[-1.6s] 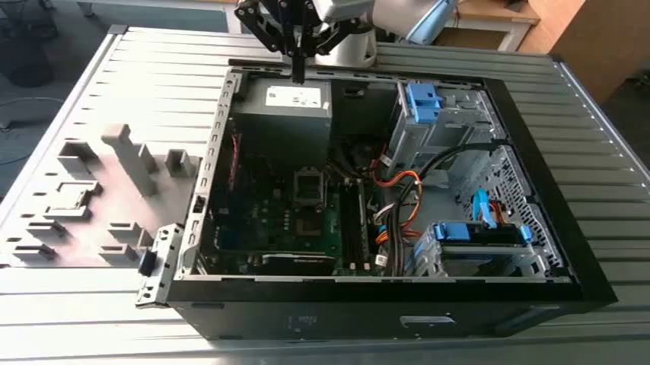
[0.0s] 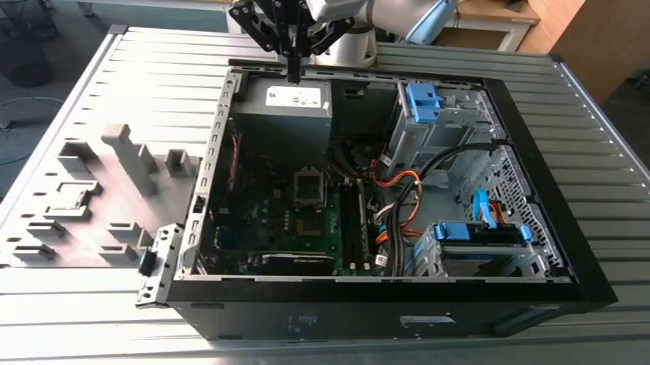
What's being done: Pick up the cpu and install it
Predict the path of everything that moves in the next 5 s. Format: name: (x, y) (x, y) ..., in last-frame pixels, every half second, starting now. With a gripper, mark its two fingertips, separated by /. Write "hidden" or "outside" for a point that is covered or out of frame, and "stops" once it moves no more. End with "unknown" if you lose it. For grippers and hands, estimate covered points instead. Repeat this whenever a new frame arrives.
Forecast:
gripper: (296, 78)/(295, 78) (290, 78)/(289, 78) (281, 77)/(281, 77) (273, 77)/(273, 77) (265, 77)/(265, 77) (258, 76)/(258, 76) (250, 76)/(249, 76) (241, 76)/(240, 76) (232, 76)/(231, 76) (221, 76)/(221, 76) (211, 76)/(210, 76)

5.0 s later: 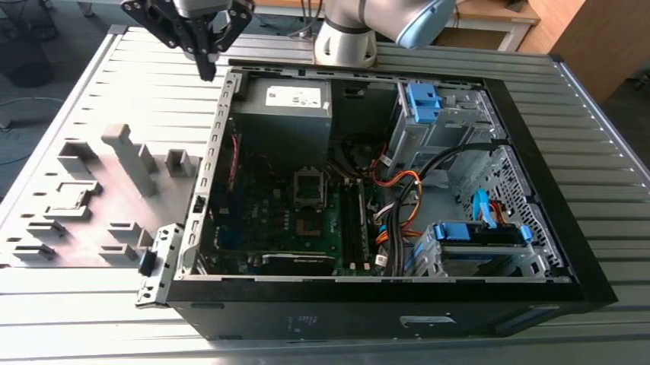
gripper: (211, 76)/(210, 76) (200, 75)/(199, 75) (188, 75)/(187, 75) (177, 74)/(177, 74) (167, 73)/(166, 73) (157, 73)/(156, 73) (146, 72)/(146, 72) (135, 72)/(135, 72) (124, 72)/(123, 72) (113, 72)/(112, 72) (101, 72)/(100, 72)

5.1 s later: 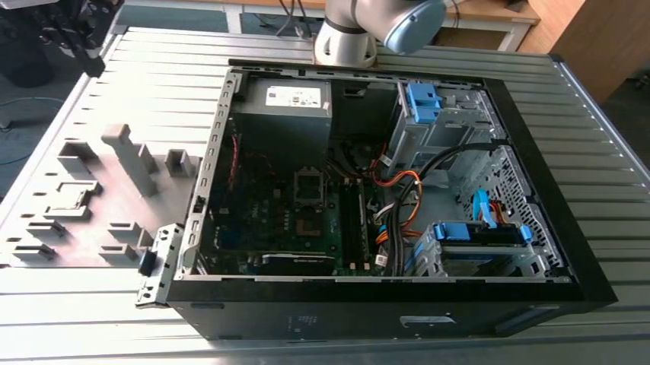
gripper: (98, 72)/(98, 72) (86, 73)/(85, 73) (76, 75)/(75, 75) (71, 76)/(71, 76) (71, 77)/(71, 76) (70, 79)/(70, 79) (69, 84)/(69, 84) (66, 88)/(65, 88) (62, 93)/(62, 93) (58, 97)/(57, 97) (55, 102)/(54, 102)

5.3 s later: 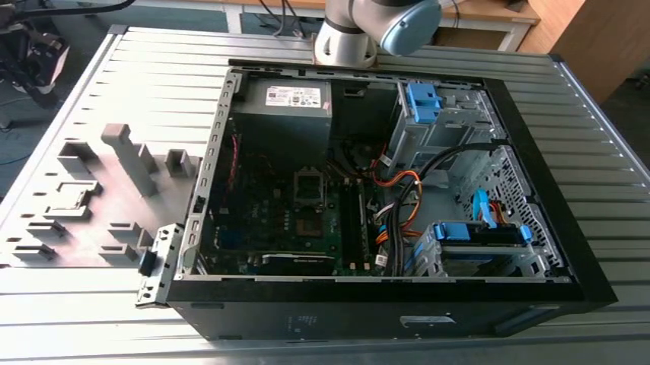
gripper: (53, 105)/(52, 105) (49, 111)/(49, 111) (47, 117)/(46, 117) (44, 122)/(44, 122) (43, 124)/(43, 124) (42, 125)/(42, 125) (38, 131)/(38, 131) (33, 139)/(32, 138) stops

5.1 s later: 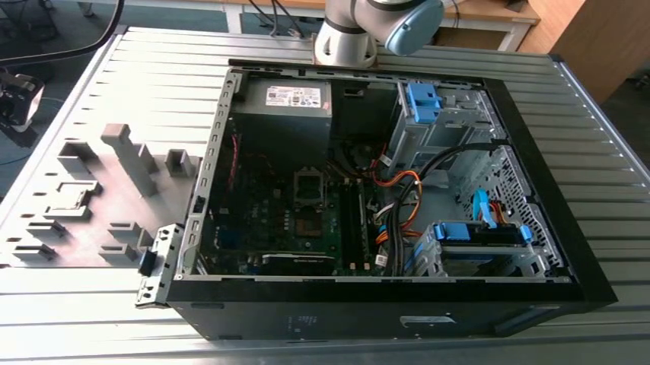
gripper: (30, 142)/(30, 142) (36, 142)/(25, 142) (44, 142)/(16, 140) (47, 142)/(11, 140) (51, 146)/(16, 144) (55, 151)/(20, 149) (59, 156)/(25, 154) (62, 160)/(29, 158) (66, 164)/(33, 162) (68, 168)/(36, 166) (71, 171)/(39, 169)

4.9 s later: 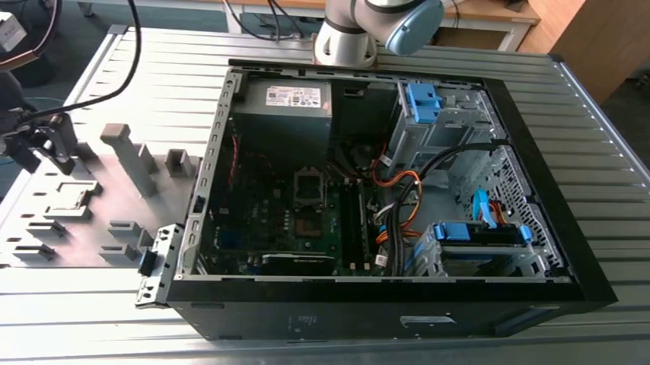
gripper: (70, 170)/(38, 168) (72, 172)/(40, 171) (75, 176)/(43, 174) (78, 179)/(47, 178) (81, 183)/(50, 181) (83, 187)/(53, 185) (85, 190)/(56, 188) (86, 192)/(57, 191) stops

